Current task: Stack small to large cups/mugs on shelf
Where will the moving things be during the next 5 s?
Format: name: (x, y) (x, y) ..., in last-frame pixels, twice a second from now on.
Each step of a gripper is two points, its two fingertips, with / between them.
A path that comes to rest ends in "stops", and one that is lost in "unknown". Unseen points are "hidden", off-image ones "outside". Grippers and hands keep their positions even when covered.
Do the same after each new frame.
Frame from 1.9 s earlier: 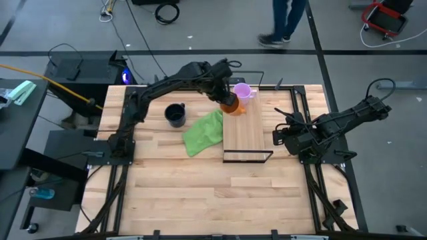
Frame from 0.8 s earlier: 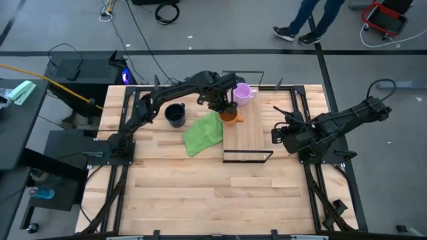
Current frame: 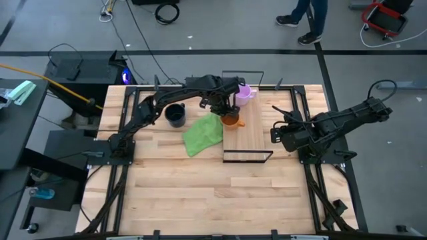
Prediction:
robot's left gripper: (223, 116)/(223, 116) (224, 116)/(225, 117) (225, 116)/(228, 117) (226, 110)/(231, 111) (205, 111)/(208, 114) (207, 117)/(208, 119) (208, 124)/(209, 124) (191, 104)/(192, 105) (193, 113)/(193, 113) (211, 115)/(211, 116) (219, 114)/(220, 114)
robot's right gripper: (277, 132)/(278, 132) (277, 132)/(278, 132) (277, 132)/(278, 132) (277, 132)/(277, 132) (271, 133)/(271, 133) (261, 129)/(261, 128) (257, 129)/(257, 129) (257, 129)/(257, 129) (252, 132)/(252, 132) (249, 132)/(249, 132) (248, 132)/(248, 132)

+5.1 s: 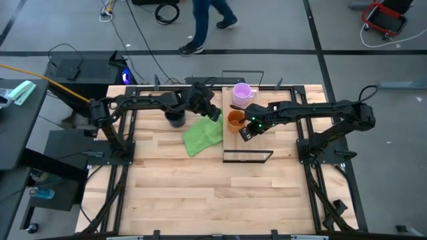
robot's left gripper: (220, 113)/(221, 113) (221, 114)/(222, 114) (222, 114)/(223, 114) (222, 116)/(223, 116) (227, 116)/(227, 116) (228, 117)/(228, 118) (229, 118)/(229, 118) stops
robot's right gripper: (247, 132)/(247, 132) (248, 127)/(248, 127) (249, 123)/(249, 123) (250, 122)/(250, 122) (261, 118)/(261, 118) (260, 119)/(260, 119) stops

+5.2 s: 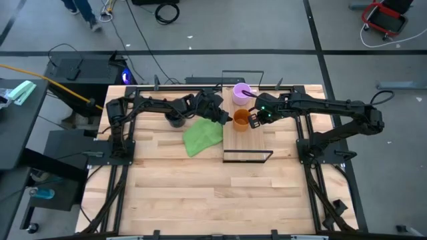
robot's left gripper: (232, 119)/(232, 120) (232, 118)/(232, 119) (224, 107)/(225, 107) (198, 103)/(199, 103) (182, 107)/(182, 107) (173, 105)/(174, 105) (159, 103)/(160, 104) (154, 108)/(156, 107) (160, 107)/(161, 107) (163, 114)/(164, 113) (165, 117)/(169, 115)
robot's right gripper: (258, 119)/(258, 119) (258, 119)/(258, 119) (260, 116)/(260, 116) (268, 116)/(268, 116) (282, 120)/(283, 120) (287, 126)/(288, 126) (288, 138)/(288, 137) stops

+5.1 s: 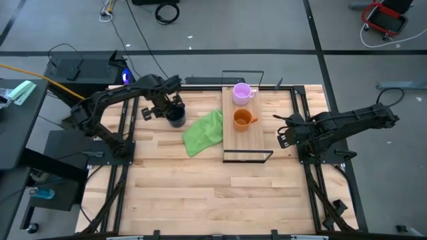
dark blue mug: (175, 115) (175, 115) (175, 115) (177, 114) (178, 111) (179, 110) (182, 110) (184, 109) (187, 109) (202, 114) (212, 118)
robot's left gripper: (165, 117)/(169, 115) (165, 117)/(169, 115) (165, 118)/(170, 116) (168, 118)/(172, 116) (169, 114)/(170, 113) (170, 111)/(171, 111) (173, 109)/(174, 109) (174, 107)/(175, 107) (177, 107)/(178, 107) (192, 111)/(193, 111) (201, 117)/(202, 117)

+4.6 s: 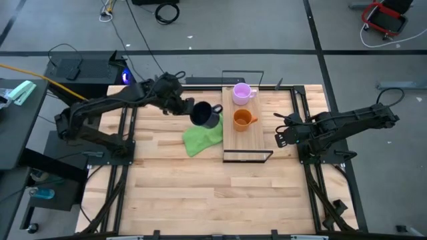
dark blue mug: (206, 115) (214, 119) (220, 125) (227, 127) (230, 132) (232, 138) (233, 141) stops
robot's left gripper: (194, 113)/(195, 113) (203, 117)/(203, 117) (211, 120)/(212, 120) (218, 119)/(219, 120) (224, 128)/(225, 129) (225, 131)/(225, 131) (224, 136)/(225, 136) stops

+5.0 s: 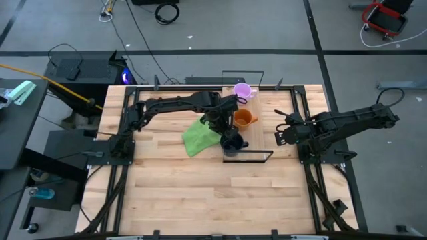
dark blue mug: (232, 144) (232, 144) (232, 144) (232, 144) (232, 144) (232, 144) (232, 144) (232, 144) (234, 144) (240, 145) (248, 147)
robot's left gripper: (223, 135)/(225, 136) (223, 134)/(225, 135) (209, 126)/(211, 128) (180, 129)/(181, 130) (193, 135)/(194, 135) (208, 138)/(208, 138) (212, 141)/(212, 141) (217, 142)/(217, 142) (223, 139)/(223, 139) (227, 146)/(227, 146) (234, 149)/(234, 149)

